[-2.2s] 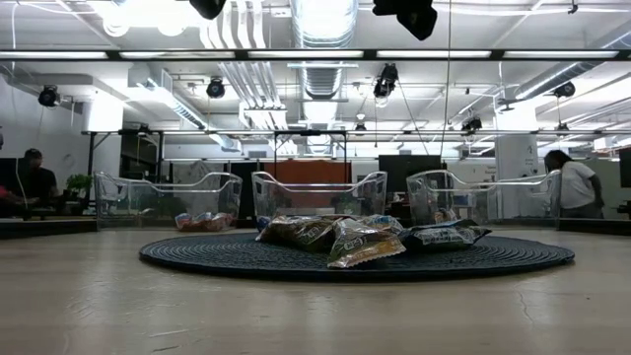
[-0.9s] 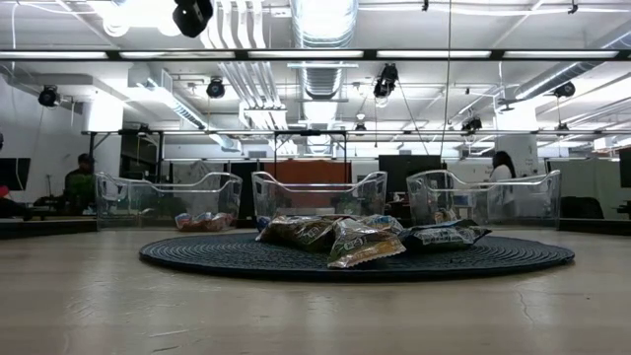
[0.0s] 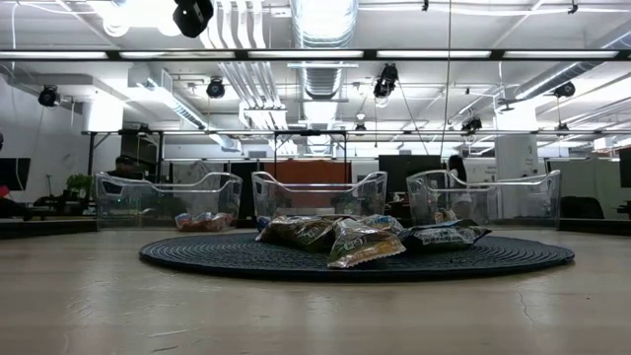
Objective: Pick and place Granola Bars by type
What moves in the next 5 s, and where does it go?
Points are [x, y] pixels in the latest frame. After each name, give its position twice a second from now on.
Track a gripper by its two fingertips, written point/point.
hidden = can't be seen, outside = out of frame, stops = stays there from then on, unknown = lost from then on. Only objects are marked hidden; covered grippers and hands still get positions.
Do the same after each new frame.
robot's right gripper: outside outside outside [439, 7]/[439, 7] [440, 51]/[440, 51] [440, 56]/[440, 56] [439, 54]/[439, 54] [439, 54]/[439, 54] [439, 55]/[439, 55] [446, 53]/[440, 62] [439, 64]/[423, 86]

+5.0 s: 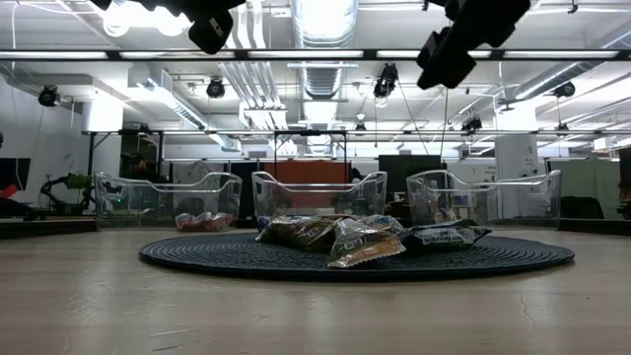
dark-wrapped granola bar: [444, 236] [444, 236] [444, 236] [444, 236] [444, 236] [446, 236] [451, 233] [425, 189] [374, 141] [348, 127] [338, 128]
robot's right gripper: [439, 66]/[422, 87] [451, 123]/[424, 137] [474, 191]/[437, 197] [470, 225]/[436, 225] [481, 247]/[445, 244] [474, 249]/[449, 246] [471, 246]/[460, 244] [479, 209]/[470, 209] [388, 140]/[387, 142] [370, 133]/[370, 135] [357, 119]/[359, 120]

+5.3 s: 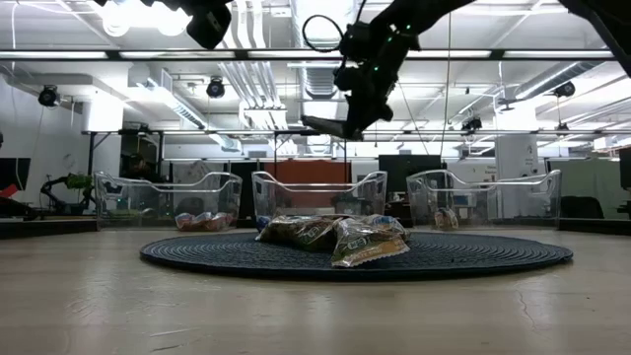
robot's right gripper: [346, 138]/[348, 139] [338, 175]/[341, 176] [337, 177]/[339, 178] [335, 176]/[342, 179] [336, 176]/[341, 179] [338, 177]/[338, 177] [343, 166]/[343, 166] [347, 81]/[347, 81] outside outside outside

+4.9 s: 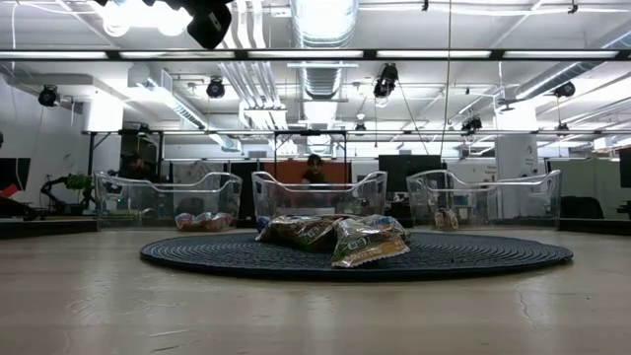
robot's left gripper: outside outside outside outside outside outside [298, 13]/outside [280, 51]/[269, 33] [280, 66]/[272, 52] [302, 109]/[290, 99] [298, 163]/[283, 162]

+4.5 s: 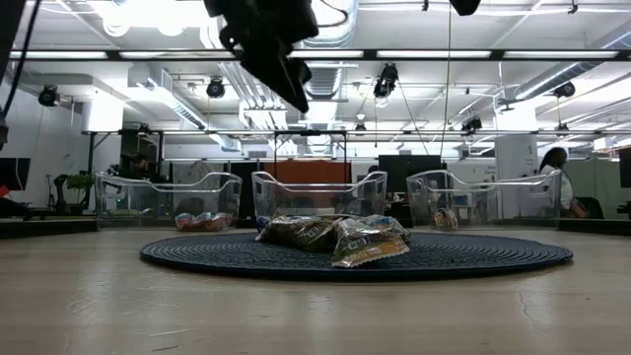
dark blue granola bar: [314, 224] [314, 224] [314, 224] [314, 224] [312, 224] [312, 224] [312, 224] [322, 202] [328, 161] [321, 149] [315, 155]
robot's left gripper: [302, 109]/[290, 99] [298, 163]/[283, 162] [288, 199]/[269, 202] [290, 212]/[270, 218] [284, 223]/[264, 229] [277, 225]/[267, 228] [275, 226]/[268, 228] [293, 198]/[286, 200] [309, 155]/[306, 156] [296, 152]/[295, 153] [295, 153]/[294, 154]

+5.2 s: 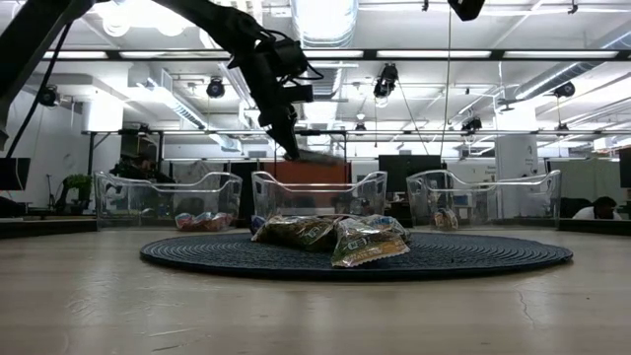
robot's left gripper: [295, 154]/[294, 155] [291, 156]/[289, 158] [290, 157]/[289, 157] [303, 97]/[303, 97] outside outside outside outside outside outside outside
robot's right gripper: outside outside outside outside outside outside outside outside outside/[386, 14] [403, 4]/[376, 28] [401, 22]/[371, 39]

